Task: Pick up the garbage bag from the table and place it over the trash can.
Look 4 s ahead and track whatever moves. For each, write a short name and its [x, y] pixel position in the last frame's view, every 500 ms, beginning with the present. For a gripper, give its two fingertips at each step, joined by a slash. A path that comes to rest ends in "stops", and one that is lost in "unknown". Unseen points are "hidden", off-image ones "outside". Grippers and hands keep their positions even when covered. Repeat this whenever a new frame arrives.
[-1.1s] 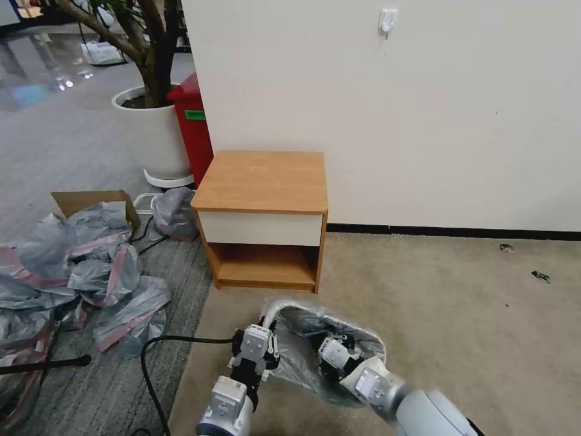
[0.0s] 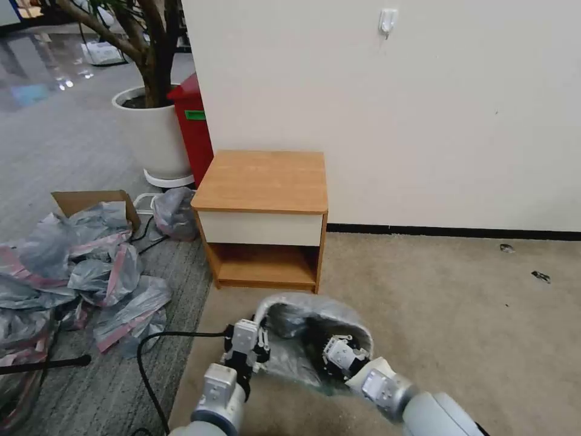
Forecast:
trash can: [311, 347] [302, 346] [298, 359] [299, 367] stops
gray garbage bag: [312, 343] [302, 343] [298, 358] [299, 365] stops
robot's left gripper: [263, 311]/[264, 311] [254, 322]/[256, 321] [251, 342]/[252, 342] [252, 350]/[254, 350] [239, 343]/[262, 343] [220, 304]/[259, 308] [186, 290]/[228, 294] stops
robot's right gripper: [311, 332]/[311, 332] [323, 290]/[321, 292] [351, 270]/[323, 281] [358, 273]/[314, 292] [355, 275]/[312, 294] [376, 280]/[331, 292] [398, 296]/[353, 300] stops

